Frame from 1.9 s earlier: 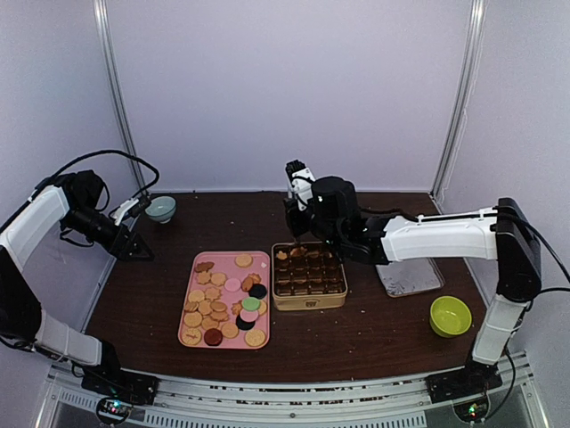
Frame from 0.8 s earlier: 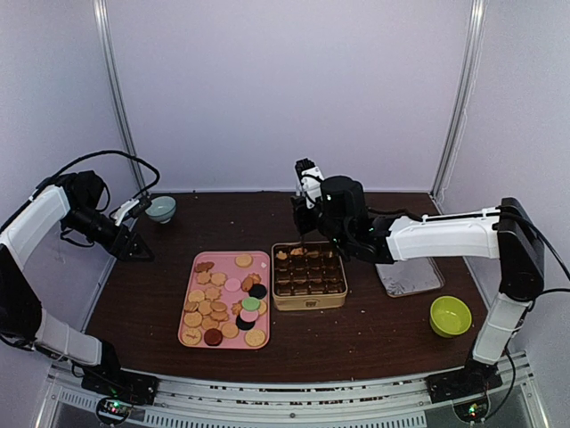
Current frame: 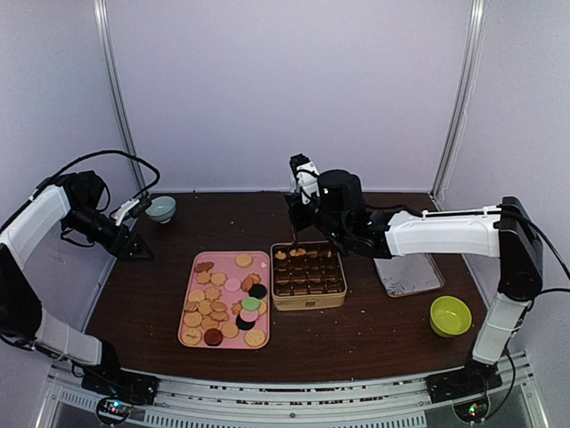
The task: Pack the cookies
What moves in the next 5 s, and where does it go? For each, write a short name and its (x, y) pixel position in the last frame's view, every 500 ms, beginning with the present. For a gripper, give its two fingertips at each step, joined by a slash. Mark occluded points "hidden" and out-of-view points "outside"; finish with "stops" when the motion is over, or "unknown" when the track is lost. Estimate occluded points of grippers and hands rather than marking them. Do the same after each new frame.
metal tongs with white handle: (293, 213) (301, 215) (306, 216) (303, 213) (302, 212) (301, 213) (299, 214) (297, 213) (295, 213) (259, 237) (228, 263)
robot's right gripper: (287, 196)/(295, 193) (306, 204)/(313, 202) (300, 198)/(308, 195) (298, 192)/(305, 190) (300, 194)/(308, 191) (292, 200)/(304, 193) (282, 203)/(292, 196) (279, 200)/(287, 194) (282, 203)/(289, 197) (229, 228)/(236, 221) (213, 250)/(222, 242)

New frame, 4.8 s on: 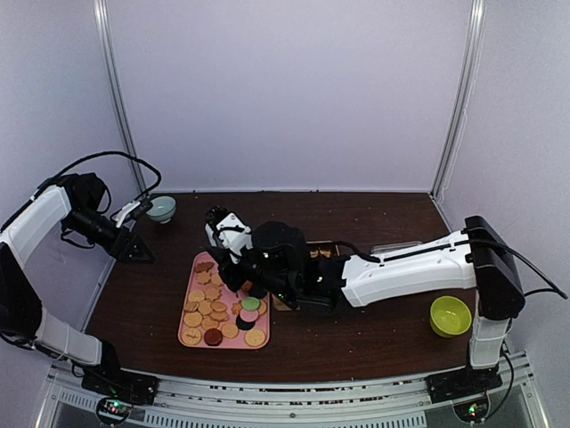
metal tongs with white handle: (225, 260) (235, 269) (238, 270) (239, 269) (239, 269) (241, 264) (258, 244) (273, 227) (283, 222) (292, 218) (301, 214)
green round cookie: (251, 303) (251, 303) (252, 303) (252, 303) (253, 302) (257, 298) (266, 283) (275, 268) (288, 262) (301, 256) (312, 251)
robot's right gripper: (209, 247)/(217, 240) (221, 262)/(232, 253) (221, 259)/(234, 249) (225, 257)/(237, 248) (225, 259)/(237, 251) (230, 251)/(240, 243) (244, 234)/(253, 228) (277, 191)/(286, 188) (305, 180)/(313, 177) (298, 196)/(305, 191) (291, 200)/(297, 195)

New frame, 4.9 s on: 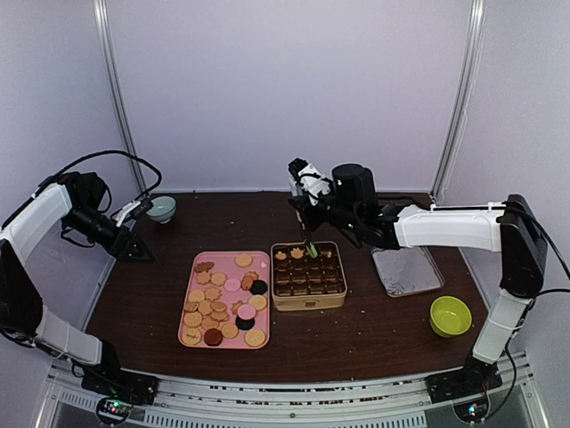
metal tongs with white handle: (301, 214) (303, 213) (280, 220) (241, 233) (228, 243) (243, 248) (239, 244) (236, 240) (236, 242) (237, 244) (234, 247)
robot's right gripper: (291, 200)/(297, 195) (291, 203)/(300, 196) (295, 193)/(304, 187) (240, 211)/(252, 201) (207, 229)/(219, 221) (231, 233)/(242, 226) (230, 234)/(240, 228) (225, 225)/(233, 220) (225, 224)/(233, 220) (225, 227)/(236, 221) (221, 233)/(234, 226)

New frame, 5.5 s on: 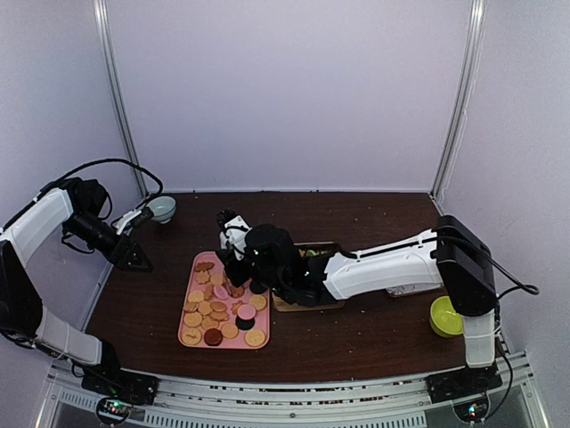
metal tongs with white handle: (230, 261) (226, 267) (245, 233) (315, 220) (328, 218) (329, 217) (330, 219) (329, 220) (326, 217) stops
orange-brown round cookie: (236, 291) (233, 298) (249, 267) (315, 252) (327, 249) (329, 249) (331, 254) stops
robot's right gripper: (217, 254)/(228, 247) (216, 258)/(227, 250) (236, 219)/(247, 213) (308, 202)/(320, 198) (322, 199)/(333, 196) (323, 202)/(334, 199) (322, 203)/(335, 198) (320, 204)/(332, 200) (317, 197)/(328, 193) (315, 192)/(325, 187) (314, 201)/(323, 197)

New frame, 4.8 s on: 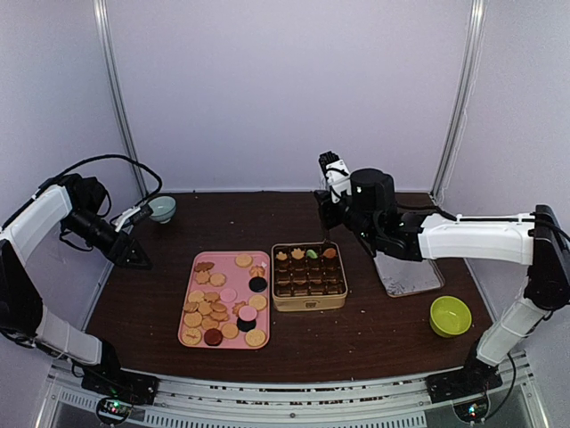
metal tongs with white handle: (324, 210) (322, 219) (251, 230) (214, 239) (203, 244) (205, 245) (216, 248) (255, 231) (290, 216) (286, 220) (282, 224)
tan scalloped cookie: (217, 279) (217, 279) (217, 279) (217, 279) (217, 279) (218, 278) (221, 273) (258, 258) (293, 245) (289, 250) (285, 256)
robot's right gripper: (316, 193)/(325, 189) (315, 202)/(323, 199) (243, 208)/(252, 202) (194, 246)/(205, 237) (194, 231)/(207, 224) (195, 231)/(207, 225) (205, 236)/(213, 232) (223, 213)/(232, 209) (284, 204)/(293, 200) (275, 209)/(283, 204) (270, 218)/(278, 214)

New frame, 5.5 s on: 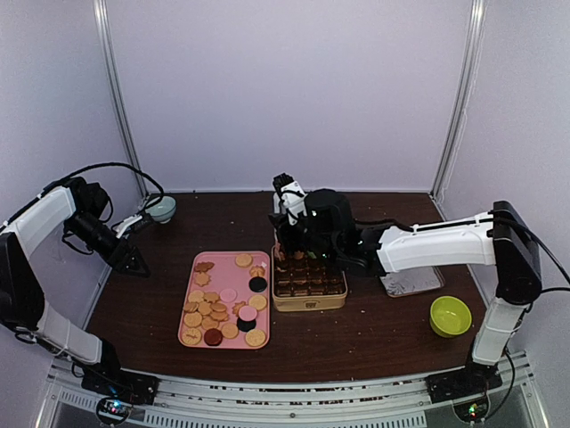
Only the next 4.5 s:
metal tongs with white handle: (279, 228) (273, 225) (222, 248) (196, 259) (198, 262) (203, 263) stops
robot's right gripper: (270, 217)/(281, 211) (264, 210)/(272, 206) (192, 241)/(200, 235) (184, 244)/(194, 237) (186, 252)/(197, 245) (195, 252)/(207, 244) (196, 253)/(209, 244) (192, 239)/(205, 230) (191, 252)/(203, 243) (196, 248)/(201, 244)

